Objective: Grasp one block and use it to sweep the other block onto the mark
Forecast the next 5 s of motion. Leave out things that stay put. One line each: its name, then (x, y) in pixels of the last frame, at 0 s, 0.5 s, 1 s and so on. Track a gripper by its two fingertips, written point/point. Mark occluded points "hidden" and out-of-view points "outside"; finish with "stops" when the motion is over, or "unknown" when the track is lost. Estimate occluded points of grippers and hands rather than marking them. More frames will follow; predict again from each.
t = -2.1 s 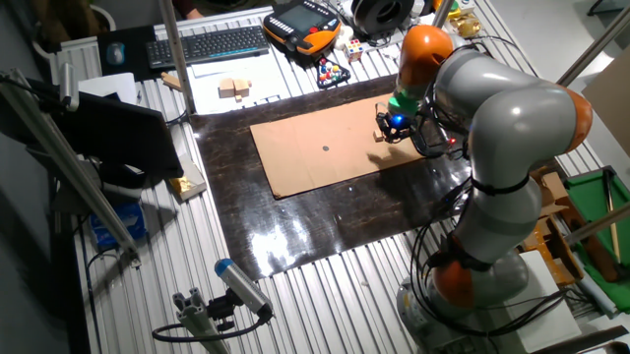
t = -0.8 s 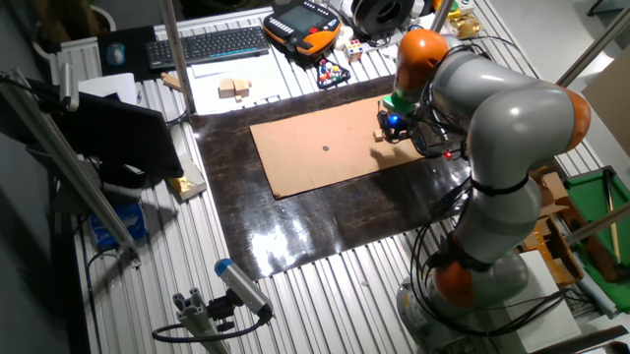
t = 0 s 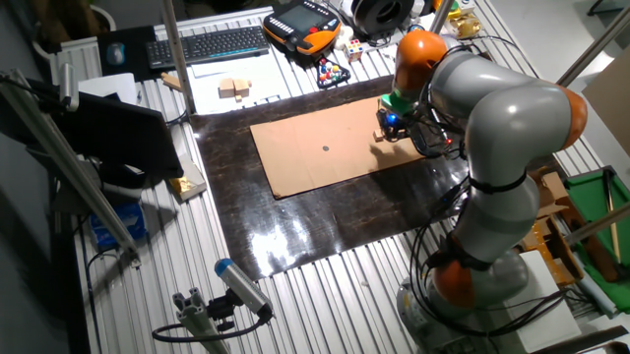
gripper: (386, 138)/(386, 138) (386, 138)/(386, 138) (386, 139)/(386, 139) (387, 138)/(387, 138) (389, 134)/(389, 134) (388, 131)/(388, 131) (387, 127)/(390, 133) stops

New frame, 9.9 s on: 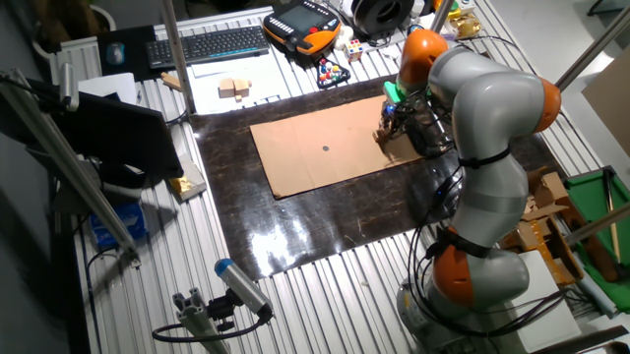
wooden block: (385, 133) (383, 134) (382, 134) (379, 135) (377, 136) (375, 137) (374, 137) (372, 138) (369, 139) stops
wooden block: (378, 136) (376, 136) (375, 137) (372, 137) (369, 138) (367, 138) (366, 139) (364, 140) (362, 140) stops
gripper: (382, 129)/(386, 136) (381, 130)/(384, 137) (380, 131)/(383, 138) (377, 132)/(380, 139) (375, 133)/(378, 140) (373, 134)/(376, 141) (372, 135)/(375, 142) (370, 136)/(373, 143) (368, 136)/(371, 143) stops

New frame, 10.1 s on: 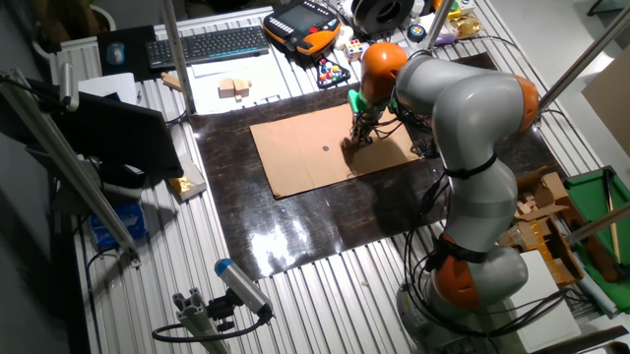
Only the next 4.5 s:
wooden block: (353, 142) (351, 142) (349, 142) (347, 143) (344, 144) (342, 144) (341, 145) (339, 145) stops
wooden block: (346, 144) (344, 144) (341, 144) (339, 145) (337, 145) (335, 145) (334, 146) (333, 147) stops
gripper: (354, 137)/(356, 145) (352, 137)/(354, 145) (350, 139)/(352, 146) (348, 139)/(350, 146) (346, 139)/(348, 147) (344, 139)/(346, 147) (343, 140)/(345, 147) stops

